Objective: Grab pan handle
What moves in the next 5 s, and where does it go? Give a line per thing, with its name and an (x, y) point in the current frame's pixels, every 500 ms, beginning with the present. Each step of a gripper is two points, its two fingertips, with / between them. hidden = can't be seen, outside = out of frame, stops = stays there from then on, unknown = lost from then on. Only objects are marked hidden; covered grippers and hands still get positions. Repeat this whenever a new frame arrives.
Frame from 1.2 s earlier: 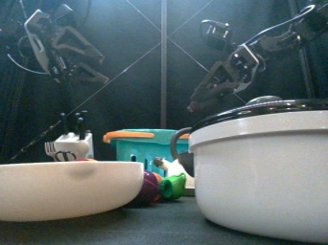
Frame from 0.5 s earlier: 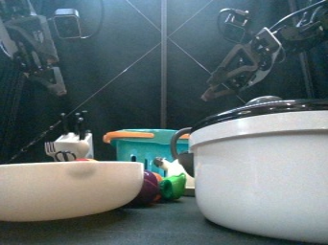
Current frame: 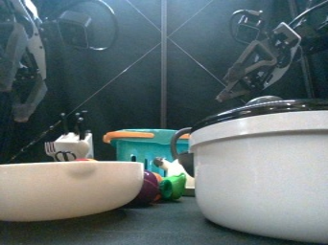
cream frying pan with gray handle: (55, 190) (55, 190) (55, 190) (55, 187) (58, 190) (59, 190) (76, 176) (83, 165) (85, 162) (89, 154) (95, 145)
purple toy eggplant: (132, 188) (132, 188) (132, 188) (132, 188) (132, 188) (133, 188) (141, 187) (144, 187) (146, 187) (147, 187) (152, 187)
green toy pepper: (172, 187) (172, 187) (172, 187) (172, 187) (172, 187) (174, 187) (180, 187) (183, 187) (184, 187) stops
left gripper: (4, 91)/(21, 121) outside outside outside outside outside (0, 166)/(12, 171) (0, 160)/(13, 165) (0, 143)/(14, 147) (14, 114)/(27, 118) (28, 93)/(41, 100)
right gripper: (217, 98)/(220, 101) (225, 97)/(228, 101) (233, 98)/(236, 101) (238, 99)/(241, 102) (238, 99)/(241, 102) (239, 100)/(242, 104) (241, 100)/(244, 104) (242, 100)/(245, 103) (243, 101)/(246, 104) (244, 102)/(247, 106) (245, 103)/(248, 106)

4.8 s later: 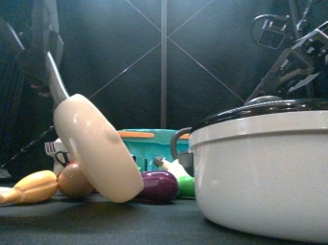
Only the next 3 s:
cream frying pan with gray handle: (94, 142) (98, 150) (89, 164) (81, 178) (85, 189) (86, 188) (109, 148)
purple toy eggplant: (149, 187) (157, 187) stops
left gripper: (35, 87)/(47, 95) (16, 103)/(30, 109) (10, 135)/(20, 137) (5, 167)/(10, 165) (0, 194)/(4, 189) (0, 190)/(6, 186) (10, 147)/(27, 148)

